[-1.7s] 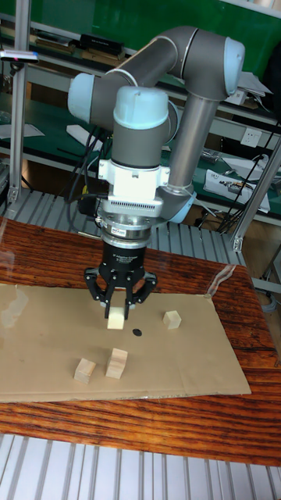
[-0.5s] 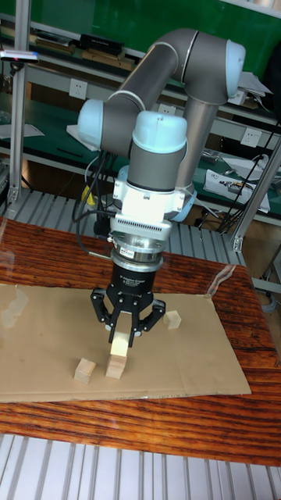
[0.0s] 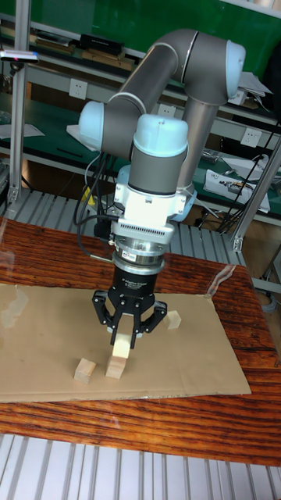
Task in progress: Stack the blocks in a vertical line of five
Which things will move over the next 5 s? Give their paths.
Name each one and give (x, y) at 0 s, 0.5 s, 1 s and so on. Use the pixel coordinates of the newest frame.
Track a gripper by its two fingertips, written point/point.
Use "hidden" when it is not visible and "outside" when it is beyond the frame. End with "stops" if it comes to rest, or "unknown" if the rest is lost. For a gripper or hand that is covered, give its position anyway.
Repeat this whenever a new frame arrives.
pale wooden cube: (122, 346) (122, 347) (121, 348) (121, 349) (120, 350) (120, 349) (118, 345) (118, 343) (119, 340) (116, 332) (112, 329)
black two-finger gripper: (112, 344)/(132, 348) (111, 346)/(132, 349) (111, 347)/(131, 351) (111, 348)/(131, 352) (111, 349)/(131, 352) (110, 348)/(130, 351) (108, 344)/(129, 348) (109, 342)/(129, 345) (109, 339)/(130, 343) (106, 331)/(126, 334) (103, 328)/(122, 332)

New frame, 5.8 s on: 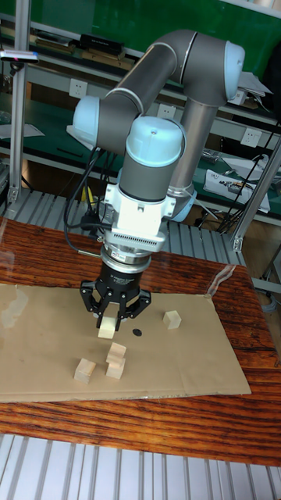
pale wooden cube: (107, 328) (109, 333) (110, 332) (111, 331) (105, 335) (103, 338) (103, 340) (104, 339) (104, 338) (108, 339) (115, 342)
black two-finger gripper: (98, 327)/(117, 330) (100, 333)/(119, 336) (100, 332)/(120, 335) (101, 330)/(121, 333) (96, 334)/(116, 337) (93, 338)/(113, 340) (94, 340)/(114, 342) (94, 339)/(115, 340) (95, 337)/(115, 339) (99, 339)/(119, 341) (105, 342)/(126, 344)

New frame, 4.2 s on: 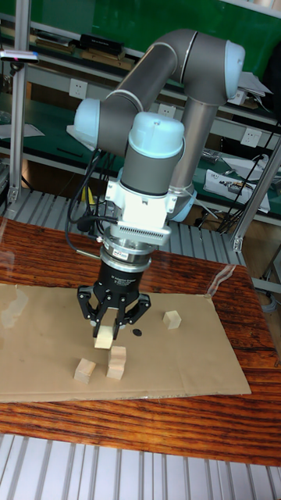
pale wooden cube: (104, 337) (111, 341) (117, 344) (118, 343) (118, 343) (118, 344) (119, 344) (120, 344) (121, 344) stops
black two-finger gripper: (95, 337)/(115, 339) (101, 340)/(122, 342) (108, 343)/(128, 345) (109, 342)/(129, 345) (109, 342)/(129, 345) (109, 343)/(129, 346) (110, 343)/(130, 346) (111, 344)/(131, 346) (112, 344)/(132, 346) stops

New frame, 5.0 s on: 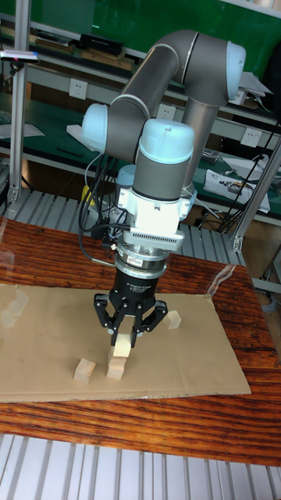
black two-finger gripper: (113, 345)/(133, 347) (111, 345)/(132, 347) (111, 345)/(131, 347) (110, 345)/(131, 347) (109, 345)/(133, 347) (108, 346)/(134, 348) (98, 339)/(146, 342) (117, 328)/(161, 329) (136, 317)/(176, 317) (152, 316)/(187, 313) (165, 328)/(191, 322)

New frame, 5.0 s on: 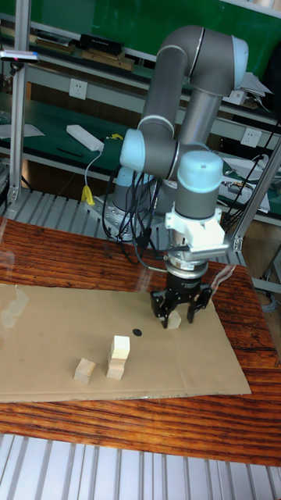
beige wooden cube: (172, 320) (169, 320) (161, 317) (145, 317) (135, 324) (130, 333) (128, 332) (126, 332) (124, 331) (123, 329) (123, 327)
black two-finger gripper: (165, 328)/(191, 322) (161, 329)/(179, 327) (151, 327)/(168, 326) (134, 327)/(154, 328) (124, 334)/(144, 336) (118, 343)/(138, 346) (116, 342)/(136, 345) (114, 342)/(134, 345) (112, 341)/(132, 344) (111, 339)/(131, 342) (111, 337)/(130, 340)

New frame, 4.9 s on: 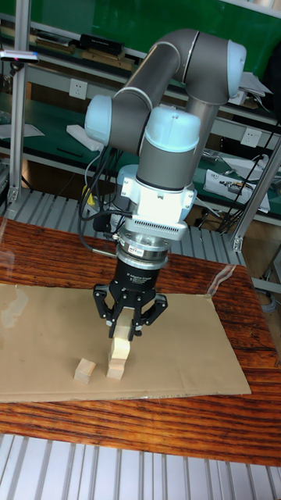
beige wooden cube: (123, 327) (123, 327) (123, 326) (123, 329) (123, 331) (124, 334) stops
black two-finger gripper: (111, 337)/(130, 340) (110, 336)/(130, 340) (110, 337)/(130, 340) (111, 339)/(131, 342) (111, 342)/(131, 345) (112, 345)/(132, 347) (112, 347)/(134, 349) (110, 346)/(139, 348) (108, 345)/(144, 347) (101, 352)/(139, 354) (91, 365)/(127, 364)

